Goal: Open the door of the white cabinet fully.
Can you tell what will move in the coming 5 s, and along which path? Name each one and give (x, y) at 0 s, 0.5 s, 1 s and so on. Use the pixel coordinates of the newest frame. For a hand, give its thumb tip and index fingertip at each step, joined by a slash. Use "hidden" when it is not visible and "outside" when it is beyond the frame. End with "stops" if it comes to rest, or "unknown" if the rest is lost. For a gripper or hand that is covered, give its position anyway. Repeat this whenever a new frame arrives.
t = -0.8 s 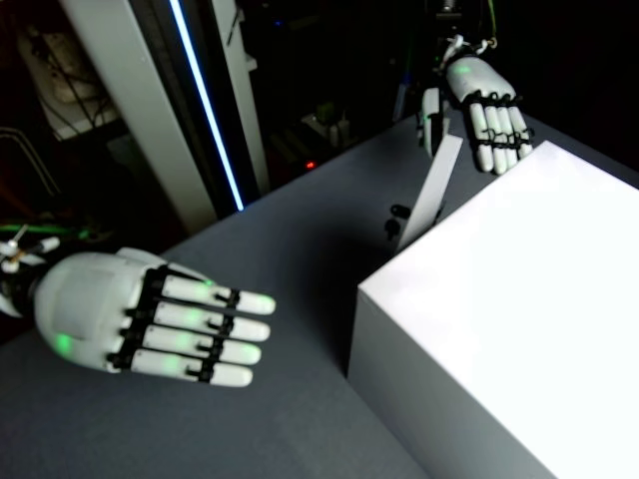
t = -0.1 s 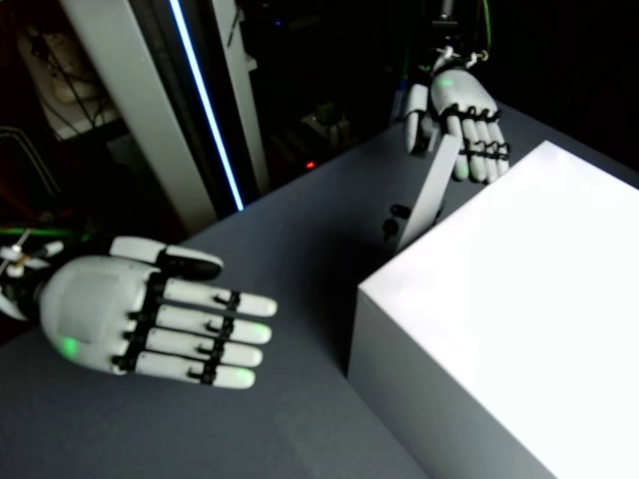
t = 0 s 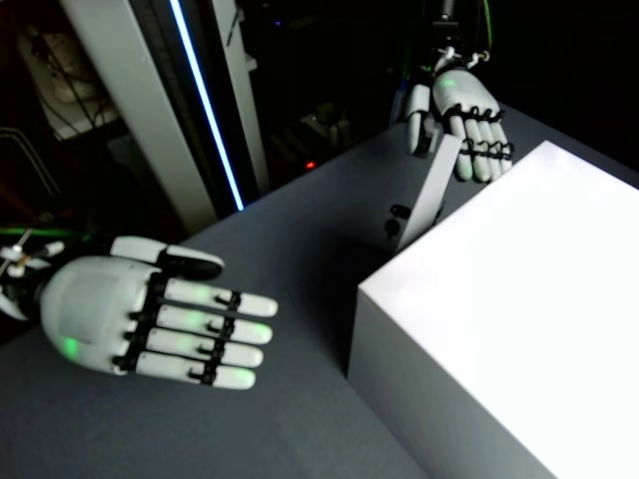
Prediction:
white cabinet door: (420, 218) (420, 218) (405, 219) (383, 223) (361, 227) (339, 232) (329, 238) (311, 251) (292, 266) (282, 274) (280, 276)
right robot hand: (412, 154)/(464, 180) (408, 161)/(459, 187) (397, 160)/(442, 187) (377, 163)/(411, 194) (357, 167)/(379, 201) (336, 171)/(347, 209) (321, 176)/(329, 213) (305, 183)/(305, 218) (290, 189)/(277, 223) (281, 193)/(262, 227) (302, 187)/(293, 222)

